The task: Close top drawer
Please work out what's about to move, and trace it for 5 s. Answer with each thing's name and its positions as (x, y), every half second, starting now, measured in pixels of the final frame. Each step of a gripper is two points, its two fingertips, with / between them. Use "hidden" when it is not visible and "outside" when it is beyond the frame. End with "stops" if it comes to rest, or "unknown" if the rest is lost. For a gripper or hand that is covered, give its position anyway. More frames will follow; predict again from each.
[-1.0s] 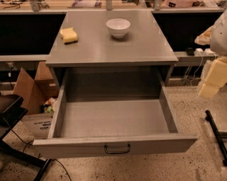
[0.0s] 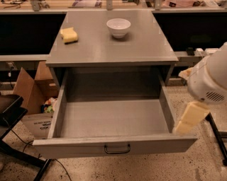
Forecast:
gray drawer with black handle: (114, 112) (114, 112) (114, 112) (114, 112) (114, 112) (114, 110) (114, 105) (114, 102) (113, 93) (113, 85) (112, 77)
robot gripper with yellow fingers: (179, 75)/(177, 133) (167, 112)/(165, 149) (158, 145)/(158, 165) (154, 159)/(154, 177) (146, 162)/(149, 179) (137, 150)/(141, 169) (130, 143)/(135, 162) (130, 134)/(135, 152) (128, 121)/(133, 136) (127, 110)/(133, 124) (126, 98)/(132, 112)

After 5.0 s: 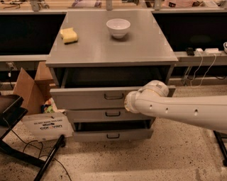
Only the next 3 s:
gray drawer with black handle: (112, 77) (112, 74) (112, 71) stops
robot gripper with yellow fingers: (126, 98)/(132, 112) (127, 94)/(132, 107) (127, 90)/(133, 103) (127, 90)/(132, 106) (127, 89)/(131, 109) (127, 90)/(131, 110) (128, 94)/(132, 106)

